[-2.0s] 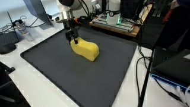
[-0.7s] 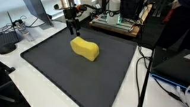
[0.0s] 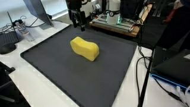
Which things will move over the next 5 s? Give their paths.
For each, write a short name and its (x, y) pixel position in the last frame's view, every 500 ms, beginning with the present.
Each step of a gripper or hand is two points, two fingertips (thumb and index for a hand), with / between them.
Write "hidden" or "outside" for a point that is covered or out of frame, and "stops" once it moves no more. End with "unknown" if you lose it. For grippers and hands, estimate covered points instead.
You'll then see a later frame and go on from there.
human hand: (177, 7)/(174, 9) (178, 7)/(176, 9) (180, 8)/(177, 9) stops
gripper: (76, 28)/(83, 31) (79, 26)/(87, 32) (81, 27)/(86, 37) (83, 28)/(86, 39) (70, 24)/(69, 34) (61, 24)/(57, 31) (58, 26)/(51, 32) (59, 29)/(51, 36) (63, 31)/(57, 41) (69, 34)/(65, 45) (75, 38)/(72, 50)

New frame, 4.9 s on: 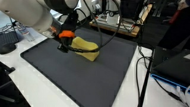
human hand: (180, 8)/(178, 10) (180, 8)/(178, 10) (180, 8)/(177, 10) (179, 7)/(177, 9) (178, 7)/(176, 9) (177, 6)/(175, 8) stops
gripper: (74, 37)/(71, 49) (71, 36)/(67, 48) (62, 32)/(57, 43) (57, 32)/(50, 41) (57, 35)/(49, 42) (60, 31)/(53, 37) (63, 34)/(55, 36) (73, 31)/(68, 31) (81, 26)/(80, 26) (85, 23)/(89, 24) (89, 21)/(98, 23)

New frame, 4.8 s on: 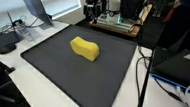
human hand: (176, 5)/(174, 7) (177, 6)/(175, 8) (178, 7)/(176, 8) (180, 7)/(177, 9) (180, 8)/(178, 9) (180, 8)/(178, 10) (179, 8)/(177, 10) (181, 9)/(177, 11) (179, 10)/(175, 13) (175, 11)/(172, 16) (169, 10)/(166, 16)
gripper: (87, 22)/(95, 24) (91, 20)/(101, 22) (97, 23)/(110, 25) (106, 26)/(120, 29) (108, 29)/(124, 33) (102, 35)/(118, 41) (92, 42)/(109, 46) (80, 48)/(97, 49) (72, 50)/(88, 46) (68, 50)/(83, 45) (63, 48)/(78, 43)

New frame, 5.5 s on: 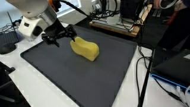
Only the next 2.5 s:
human hand: (160, 3)/(157, 8) (177, 7)/(174, 9) stops
gripper: (59, 45)/(73, 41) (61, 36)/(75, 34) (65, 27)/(78, 28) (68, 14)/(79, 18) (77, 4)/(88, 7) (79, 2)/(90, 5)

